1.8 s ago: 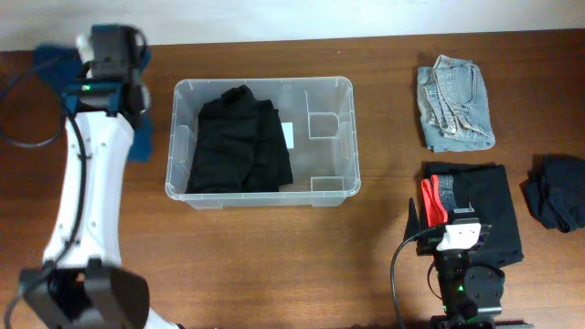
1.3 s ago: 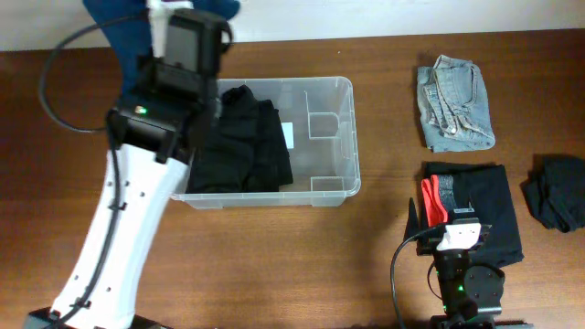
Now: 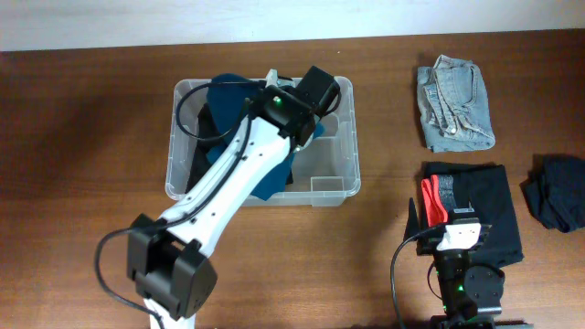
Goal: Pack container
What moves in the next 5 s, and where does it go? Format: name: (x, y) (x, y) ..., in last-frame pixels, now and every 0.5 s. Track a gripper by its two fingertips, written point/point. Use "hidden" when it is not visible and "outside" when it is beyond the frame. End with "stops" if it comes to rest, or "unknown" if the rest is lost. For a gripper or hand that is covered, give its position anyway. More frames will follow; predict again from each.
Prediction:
teal blue garment: (259, 135) (264, 135) (269, 132) (275, 134) (280, 134) (285, 136) (294, 141) (304, 146) stops
robot's left gripper: (255, 133)/(263, 134) (279, 127)/(287, 129) (280, 119)/(313, 127) (279, 93)/(326, 102) (230, 89)/(263, 96) (249, 98)/(249, 98) (282, 118)/(282, 118) (323, 138)/(323, 138) (317, 139)/(317, 139) (330, 100)/(330, 100) (341, 126)/(341, 126)

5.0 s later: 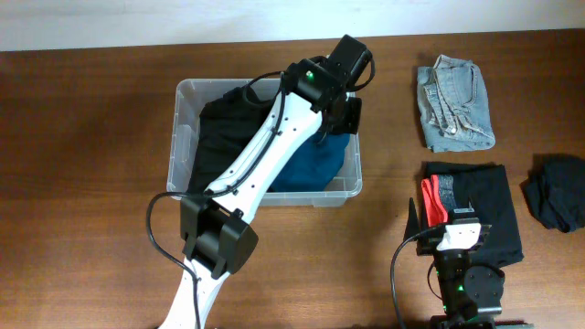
robot's left gripper: (341, 126)/(341, 126) (346, 135)/(346, 135) (349, 128)/(349, 128) (334, 123)/(334, 123) (330, 120)/(331, 120) (317, 98)/(322, 98) (316, 123)/(322, 123) (331, 146)/(336, 147) (333, 146)/(337, 147) (333, 141)/(337, 141) (310, 122)/(315, 123)

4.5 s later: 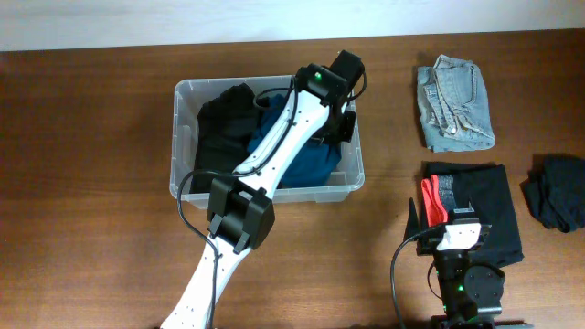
robot's left gripper: (333, 141)/(337, 141) (310, 122)/(315, 123) (315, 133)/(319, 134) (312, 130)/(317, 131) (238, 74)/(243, 74) (232, 86)/(235, 86) (238, 98)/(240, 97) (238, 118)/(240, 118) (238, 119)/(242, 118) (197, 81)/(237, 76) (81, 122)/(128, 96)

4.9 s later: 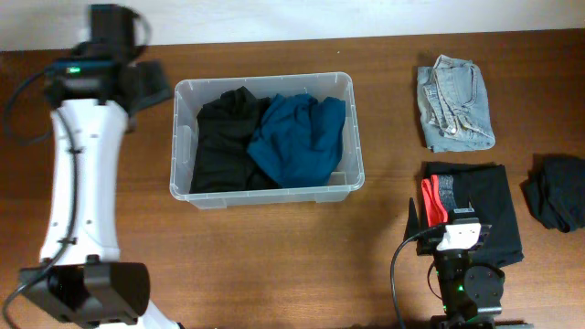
robot's left gripper: (100, 111)/(149, 90) (71, 128)/(116, 99) stops
robot's right gripper: (413, 200)/(463, 195) (413, 200)/(463, 195) (394, 205)/(439, 194) (372, 225)/(402, 199) (417, 175)/(466, 165) (502, 81)/(556, 92) (531, 74)/(558, 96) (516, 91)/(537, 109) (497, 96)/(517, 114) (487, 99)/(502, 121) (482, 104)/(494, 128)

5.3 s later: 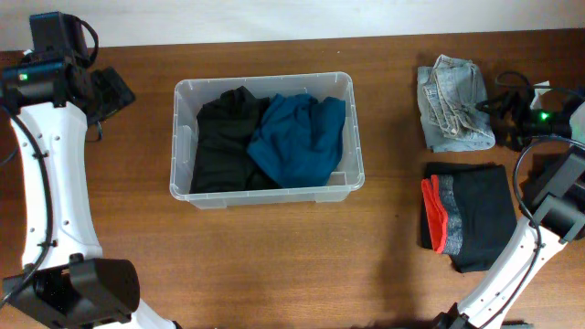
folded light denim jeans: (455, 105) (454, 104) (446, 101) (445, 101) (445, 101) (442, 97) (440, 90) (438, 76) (381, 70) (313, 71) (239, 78)
robot's right gripper: (478, 106)/(489, 130) (472, 106)/(482, 130) (461, 108)/(470, 127) (461, 113)/(469, 126) (464, 119)/(468, 124) (464, 118)/(464, 118) (466, 95)/(466, 95) (468, 69)/(468, 69) (406, 48)/(406, 48) (321, 66)/(321, 67) (238, 79)/(239, 79)

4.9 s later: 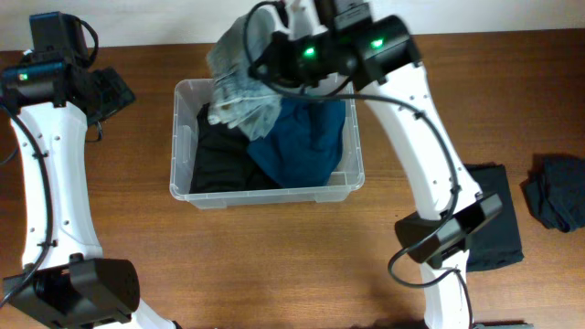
folded light denim jeans: (246, 75) (212, 91) (210, 100) (207, 108) (215, 116) (229, 124) (237, 128) (240, 128) (242, 129) (241, 129) (232, 132)
robot's right gripper: (248, 72)/(248, 72) (209, 86)/(210, 86) (201, 93)/(201, 94) (193, 98)/(193, 98) (207, 122)/(212, 122) (236, 129)/(267, 131) (270, 111)/(303, 111) (287, 87)/(289, 87) (289, 93)/(289, 93) (271, 109)/(271, 109) (260, 124)/(260, 124)

